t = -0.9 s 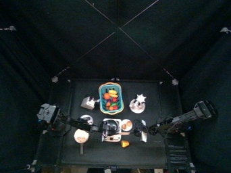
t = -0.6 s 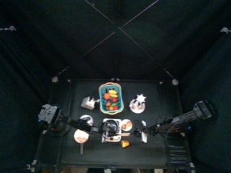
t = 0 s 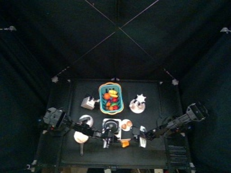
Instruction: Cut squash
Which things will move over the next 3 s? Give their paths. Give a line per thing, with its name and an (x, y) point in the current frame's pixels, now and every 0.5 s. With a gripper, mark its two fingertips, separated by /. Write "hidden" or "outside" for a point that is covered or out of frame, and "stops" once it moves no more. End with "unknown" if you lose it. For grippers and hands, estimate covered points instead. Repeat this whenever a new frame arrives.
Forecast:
toy knife: (123, 140) (124, 140) (124, 140) (126, 142) (126, 142) (125, 144) (125, 145)
left gripper: (119, 139)/(119, 141) (120, 140)/(120, 141) (120, 140)/(120, 142) (121, 142)/(121, 143) (121, 142)/(121, 143) (120, 144)/(120, 145) (120, 144)/(120, 146)
right gripper: (131, 139)/(131, 138) (131, 139)/(131, 138) (132, 139)/(132, 138) (132, 142)/(131, 137) (131, 144)/(130, 137) (129, 147)/(128, 140) (128, 148)/(128, 141)

